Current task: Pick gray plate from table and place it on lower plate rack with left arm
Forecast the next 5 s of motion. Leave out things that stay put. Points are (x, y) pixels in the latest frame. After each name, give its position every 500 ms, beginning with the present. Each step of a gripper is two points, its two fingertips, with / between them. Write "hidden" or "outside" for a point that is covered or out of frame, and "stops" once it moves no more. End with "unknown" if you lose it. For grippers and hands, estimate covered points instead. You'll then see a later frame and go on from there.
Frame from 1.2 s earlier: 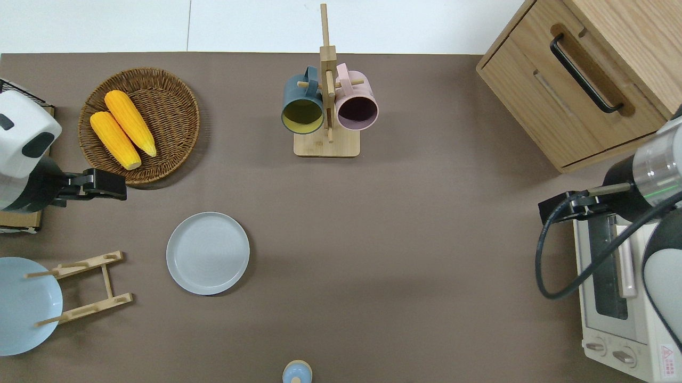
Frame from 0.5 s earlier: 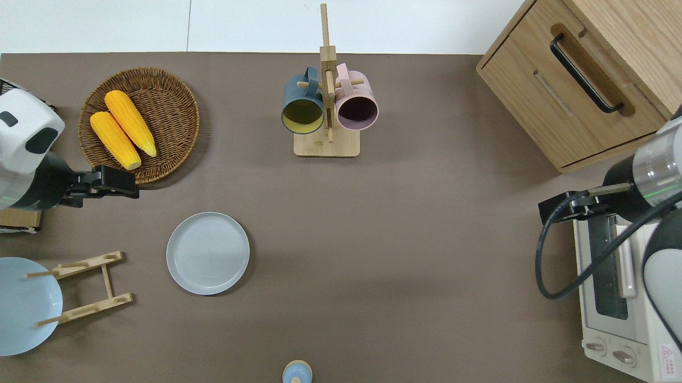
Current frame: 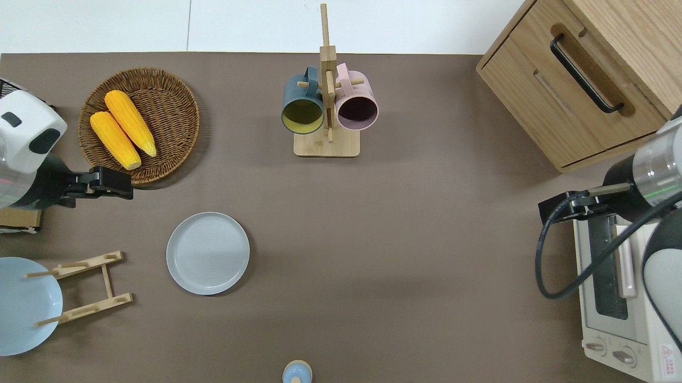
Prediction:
gray plate: (208, 253) (208, 253) (208, 253) (208, 253) (208, 253) (208, 253) (208, 253) (209, 250) (200, 246) (180, 249) (148, 243)
robot's left gripper: (132, 192)/(79, 201) (141, 204)/(91, 211) (166, 232)/(123, 243) (183, 254)/(145, 265) (187, 259)/(151, 269) (180, 260)/(167, 265) (174, 262)/(173, 262) (173, 260)/(172, 261) (159, 254)/(158, 255) (135, 257)/(133, 258) (100, 252)/(98, 252)

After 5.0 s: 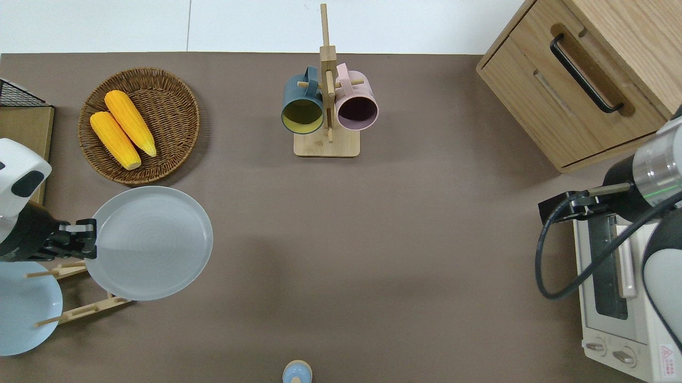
gray plate: (148, 243) (107, 252) (66, 262) (41, 269) (32, 282) (40, 285) (55, 284) (70, 283) (73, 285) stops
robot's left gripper: (100, 252)/(98, 252) (56, 260)/(53, 261) (13, 268)/(10, 268) outside outside outside (10, 292)/(7, 292) (27, 290)/(25, 291) (38, 288)/(15, 293) (57, 281)/outside (80, 256)/(16, 268)

